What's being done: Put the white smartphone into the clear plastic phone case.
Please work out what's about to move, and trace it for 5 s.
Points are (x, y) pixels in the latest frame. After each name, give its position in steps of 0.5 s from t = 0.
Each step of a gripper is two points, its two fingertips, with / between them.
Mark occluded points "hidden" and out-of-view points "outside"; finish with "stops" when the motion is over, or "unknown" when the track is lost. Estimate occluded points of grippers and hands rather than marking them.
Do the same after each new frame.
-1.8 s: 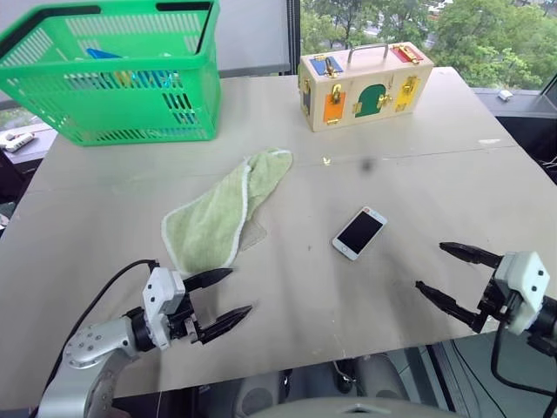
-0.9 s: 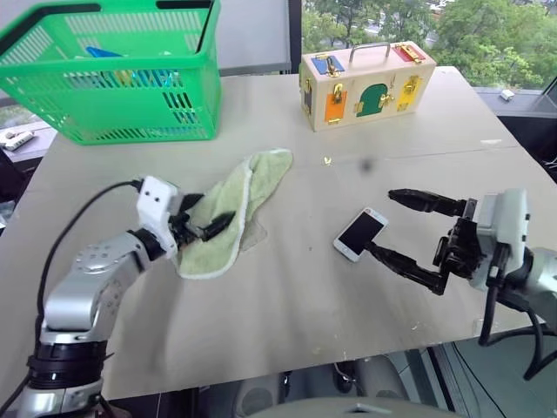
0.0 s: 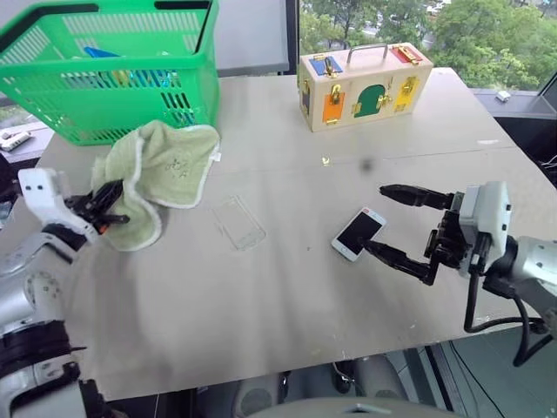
light green towel: (153, 179) (150, 196) stops
clear plastic phone case: (239, 222) (242, 222) (241, 222) (240, 222) (241, 221) (238, 224) (231, 228) (226, 229) (259, 222) (289, 220) (294, 220)
left gripper: (119, 181)/(124, 181) (88, 165)/(129, 171) (155, 186)/(173, 206) (222, 206)/(217, 240) (238, 228)/(233, 247) (258, 238)/(258, 243) (250, 237)/(250, 248) (229, 237)/(229, 247) (263, 233)/(262, 237) (296, 231)/(296, 234) (300, 222)/(305, 237)
right gripper: (379, 189)/(358, 240) (377, 192)/(356, 242) (383, 207)/(360, 256) (389, 222)/(365, 270) (393, 221)/(367, 269) (391, 216)/(366, 264) (390, 220)/(367, 269) (390, 228)/(370, 277) (394, 228)/(374, 277) (398, 228)/(377, 276) (402, 223)/(375, 258)

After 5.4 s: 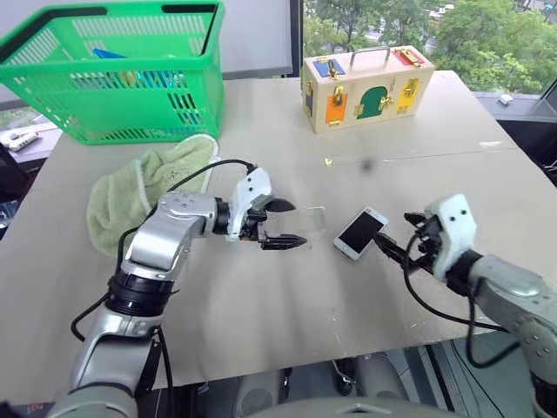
light green towel: (147, 196) (144, 197) (135, 201) (124, 207) (117, 212) (125, 211) (124, 212) (119, 211) (134, 202) stops
clear plastic phone case: (294, 220) (293, 221) (286, 222) (277, 222) (272, 225) (277, 227) (279, 229) (278, 229) (288, 226) stops
white smartphone: (361, 233) (360, 233) (350, 230) (339, 227) (331, 227) (336, 228) (351, 235) (364, 245) (372, 248) (370, 245) (340, 228)
left gripper: (296, 207)/(307, 240) (296, 192)/(312, 224) (292, 195)/(310, 227) (284, 201)/(303, 232) (270, 206)/(290, 235) (266, 208)/(286, 237) (261, 204)/(283, 233) (258, 201)/(280, 229) (255, 201)/(278, 229) (253, 203)/(276, 233) (239, 222)/(257, 253)
right gripper: (405, 215)/(373, 234) (382, 223)/(356, 232) (366, 223)/(341, 229) (354, 222)/(327, 225) (346, 222)/(319, 222) (348, 225)/(321, 222) (359, 227)/(335, 233) (364, 231)/(347, 254) (374, 233)/(359, 264) (377, 232)/(362, 262) (344, 215)/(337, 243)

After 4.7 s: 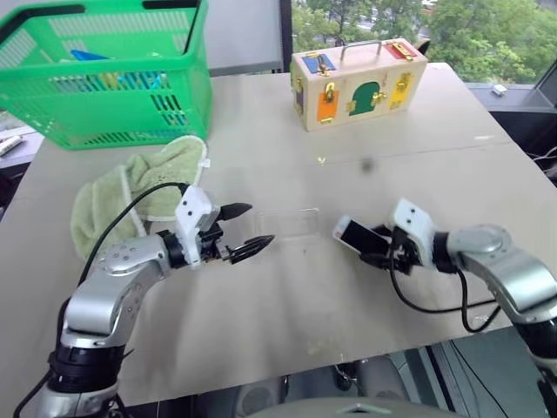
light green towel: (136, 200) (132, 202) (128, 205) (127, 206) stops
white smartphone: (366, 240) (322, 219) (300, 219) (298, 223) (297, 225) (293, 234) (294, 236) (292, 236) (292, 227) stops
left gripper: (252, 206)/(275, 236) (231, 233)/(245, 265) (225, 242)/(242, 275) (224, 241)/(242, 274) (226, 239)/(243, 271) (226, 238)/(244, 269) (230, 234)/(247, 266) (229, 235)/(247, 268) (229, 239)/(246, 271) (229, 239)/(246, 271) (230, 235)/(247, 264)
right gripper: (374, 228)/(359, 257) (324, 206)/(322, 234) (305, 206)/(304, 233) (304, 210)/(303, 235) (303, 212)/(301, 237) (304, 213)/(304, 241) (296, 211)/(295, 220) (288, 250)/(287, 255) (287, 245)/(286, 249) (281, 235)/(280, 239) (277, 223)/(276, 227)

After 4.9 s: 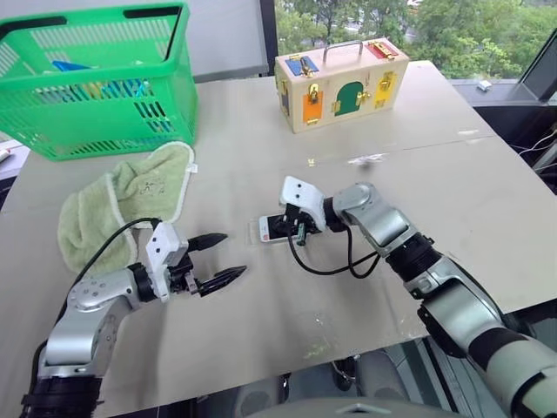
left gripper: (228, 235)/(247, 266) (235, 235)/(245, 252) (243, 235)/(244, 238) (248, 235)/(249, 238) (249, 234)/(250, 237) (246, 234)/(247, 237) (242, 234)/(243, 236) (240, 233)/(241, 236) (243, 233)/(244, 235) (251, 233)/(252, 236) (250, 233)/(251, 236)
right gripper: (275, 225)/(274, 229) (284, 215)/(284, 219) (293, 206)/(293, 210) (327, 216)/(327, 220) (317, 221)/(317, 225) (312, 217)/(312, 222) (311, 213)/(311, 216) (309, 211)/(309, 214) (309, 212)/(309, 216) stops

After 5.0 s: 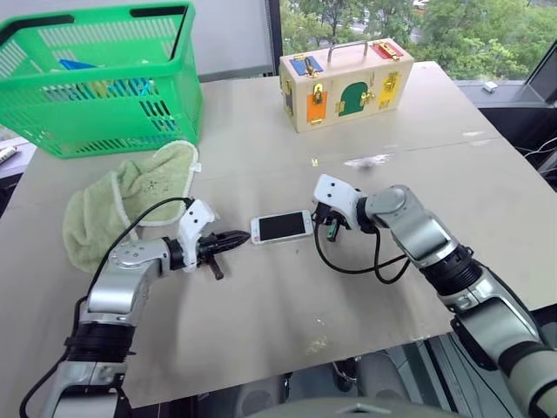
left gripper: (250, 233)/(251, 236) (261, 229)/(262, 232) (273, 225)/(274, 228) (274, 226)/(275, 229) (273, 228)/(274, 232) (274, 232)/(275, 235) (274, 233)/(275, 236) (274, 231)/(275, 234) (272, 230)/(272, 234) (272, 233)/(272, 236) (272, 236)/(273, 239)
right gripper: (312, 215)/(312, 219) (310, 208)/(310, 211) (307, 201)/(307, 204) (302, 211)/(302, 214) (296, 220)/(296, 223) (298, 224)/(298, 228) (311, 232)/(311, 235) (321, 238)/(321, 242) (305, 228)/(305, 231) (299, 225)/(299, 228) (299, 226)/(299, 229)

